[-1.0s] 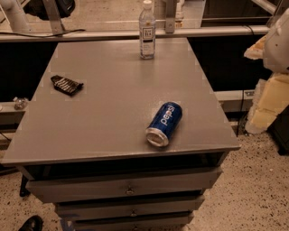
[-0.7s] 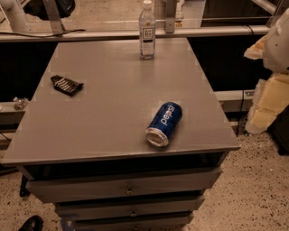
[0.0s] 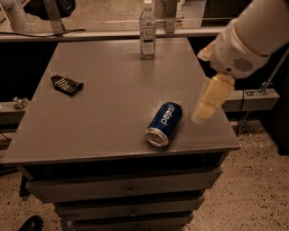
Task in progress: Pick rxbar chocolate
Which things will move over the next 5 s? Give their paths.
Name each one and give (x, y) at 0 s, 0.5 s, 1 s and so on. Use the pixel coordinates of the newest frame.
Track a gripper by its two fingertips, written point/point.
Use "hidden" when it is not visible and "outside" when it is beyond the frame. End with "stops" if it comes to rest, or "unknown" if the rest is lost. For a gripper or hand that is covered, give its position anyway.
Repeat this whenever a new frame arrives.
robot gripper: (197, 120)/(199, 55) (150, 110)/(159, 51) (135, 107)/(146, 50) (114, 106)/(129, 50) (84, 105)/(103, 53) (66, 104)/(88, 57) (59, 104)/(83, 62) (57, 104)/(81, 67) (58, 99)/(79, 70) (62, 89)/(71, 77) (65, 86)/(71, 77)

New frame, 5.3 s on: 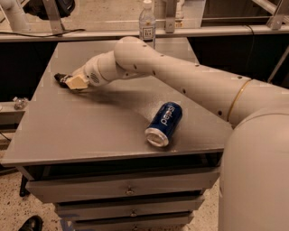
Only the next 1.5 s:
black rxbar chocolate bar: (69, 82) (76, 78) (82, 72) (84, 59)
robot gripper: (67, 83)/(71, 77) (74, 77)/(76, 73) (79, 69)/(81, 66) (83, 57)/(85, 54)

